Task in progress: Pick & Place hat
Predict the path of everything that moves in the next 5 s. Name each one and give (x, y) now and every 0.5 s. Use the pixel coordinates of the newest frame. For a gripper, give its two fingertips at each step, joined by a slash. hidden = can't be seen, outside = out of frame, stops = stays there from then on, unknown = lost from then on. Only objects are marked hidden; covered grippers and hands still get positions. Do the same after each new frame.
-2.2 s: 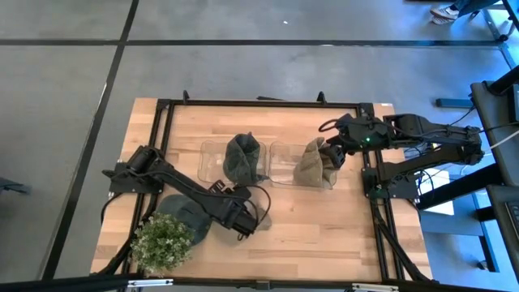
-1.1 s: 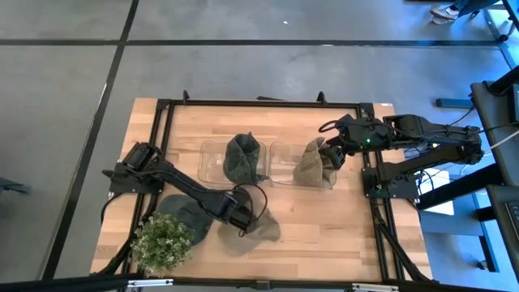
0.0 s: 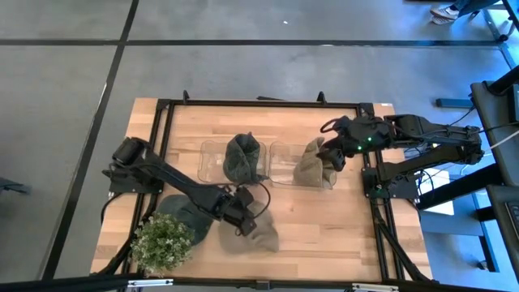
beige cap: (249, 228) (273, 207) (280, 180) (280, 170) (282, 165) (282, 164) (284, 161) (289, 156) (294, 152) (298, 158) (302, 164)
robot's left gripper: (247, 211)/(247, 211) (268, 187)/(268, 187) (268, 160)/(268, 160) (268, 151)/(268, 151) (270, 145)/(270, 145) (270, 144)/(270, 144) (269, 143)/(270, 145) (266, 145)/(270, 154) (260, 152)/(264, 161) (256, 154)/(260, 163) (255, 155)/(259, 163)
robot's right gripper: (316, 155)/(323, 146) (307, 163)/(307, 153) (299, 165)/(297, 153) (298, 174)/(295, 161) (299, 174)/(298, 163) (299, 169)/(299, 167) (299, 168)/(299, 166) (303, 151)/(303, 150) (296, 157)/(296, 155) (294, 161)/(295, 159) (299, 158)/(300, 157)

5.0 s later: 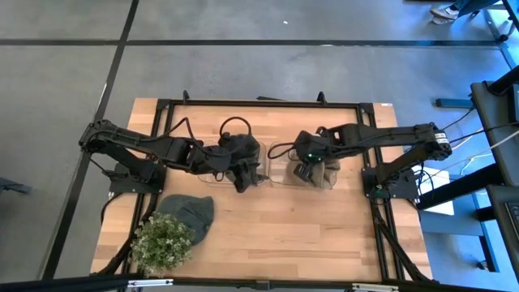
dark green cap: (185, 219) (185, 219) (185, 219) (185, 219) (185, 219) (184, 219) (184, 219) (184, 220) (185, 221) (215, 214) (218, 194)
robot's left gripper: (255, 155)/(259, 163) (254, 158)/(258, 167) (240, 172)/(244, 180) (219, 209)/(220, 218) (211, 223)/(208, 230) (211, 227)/(208, 234) (208, 224)/(205, 231) (210, 224)/(208, 231) (211, 227)/(210, 229) (228, 218)/(227, 220) (232, 175)/(232, 178)
robot's right gripper: (299, 158)/(300, 157) (299, 161)/(302, 155) (311, 150)/(317, 141) (313, 143)/(319, 134) stops

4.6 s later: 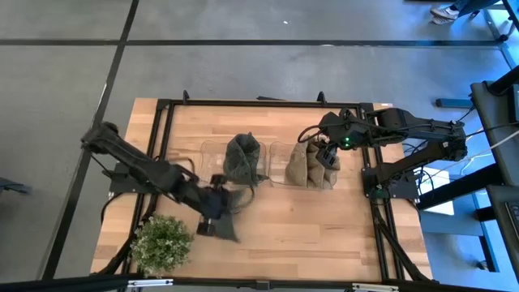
dark green cap: (221, 213) (218, 190) (215, 167) (214, 149) (216, 153) (218, 156) (219, 157) stops
robot's left gripper: (231, 212)/(230, 214) (230, 164)/(230, 168) (216, 133)/(216, 136) (208, 128)/(209, 131) (205, 139)/(206, 142) (207, 144)/(208, 147) (214, 161)/(215, 163) (218, 155)/(220, 159) (220, 153)/(222, 161) (206, 141)/(209, 149) (201, 137)/(205, 145)
robot's right gripper: (312, 143)/(318, 133) (314, 144)/(320, 133) (315, 144)/(320, 134) (315, 144)/(320, 133) (315, 144)/(320, 134) (314, 144)/(320, 134) (312, 143)/(318, 133) (312, 143)/(318, 133) (312, 144)/(318, 133) (320, 150)/(326, 140) (337, 193)/(330, 181)

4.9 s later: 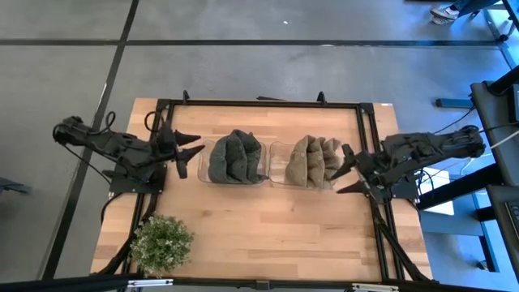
robot's left gripper: (202, 137)/(205, 145) (203, 148)/(204, 157) (192, 139)/(193, 147) (202, 148)/(203, 155) (205, 149)/(206, 157) (204, 142)/(205, 150) stops
robot's right gripper: (335, 193)/(328, 180) (348, 201)/(339, 189) (353, 199)/(344, 188) (350, 195)/(342, 183) (348, 196)/(340, 184) (338, 199)/(331, 188) (333, 195)/(328, 184) stops

